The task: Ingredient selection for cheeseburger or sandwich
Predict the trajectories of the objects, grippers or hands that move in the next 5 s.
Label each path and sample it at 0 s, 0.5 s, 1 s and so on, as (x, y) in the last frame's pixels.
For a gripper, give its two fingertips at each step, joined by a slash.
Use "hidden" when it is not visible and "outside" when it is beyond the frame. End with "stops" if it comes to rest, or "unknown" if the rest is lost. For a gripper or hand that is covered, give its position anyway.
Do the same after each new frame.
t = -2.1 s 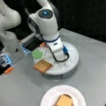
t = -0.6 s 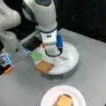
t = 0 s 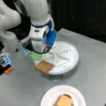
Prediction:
gripper: (45, 51)/(50, 40) (36, 53)/(45, 43) (33, 54)/(44, 43) (28, 60)/(39, 48) (30, 66)/(39, 54) (35, 71)/(42, 58) (38, 72)/(42, 58) (39, 74)/(41, 60) (39, 75)/(41, 62) (39, 75)/(39, 62) (40, 74)/(40, 61)

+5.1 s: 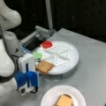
toasted bread slice: (45, 67) (45, 67) (45, 67) (44, 66) (44, 64) (42, 64) (40, 65) (39, 68) (40, 69) (47, 80) (55, 90)
gripper: (41, 73)/(40, 61) (41, 73)/(41, 60) (42, 72)/(42, 60) (42, 71)/(42, 61) (42, 67)/(42, 65) (41, 68)/(41, 66) (38, 69)/(38, 67) (36, 72)/(36, 70) (37, 73)/(37, 71) (46, 85)/(47, 82) (57, 101)/(57, 98)

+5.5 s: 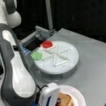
toasted bread slice: (62, 100) (61, 103) (59, 103) (59, 104) (60, 104) (61, 104) (62, 104) (62, 104) (65, 102) (67, 100) (67, 100)
gripper: (59, 104)/(60, 102) (59, 104)/(60, 103) (58, 104)/(59, 102) (57, 104)/(58, 103) (58, 104)/(59, 103) (61, 104)/(62, 103) (61, 104)/(62, 103) (61, 104)/(62, 103) (62, 104)/(63, 103) outside/(64, 100) outside/(65, 97)

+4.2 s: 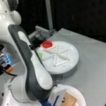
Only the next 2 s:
gripper: outside/(63, 102) outside/(65, 98) outside/(64, 95) (53, 99)/(64, 84) (51, 81)/(65, 69)

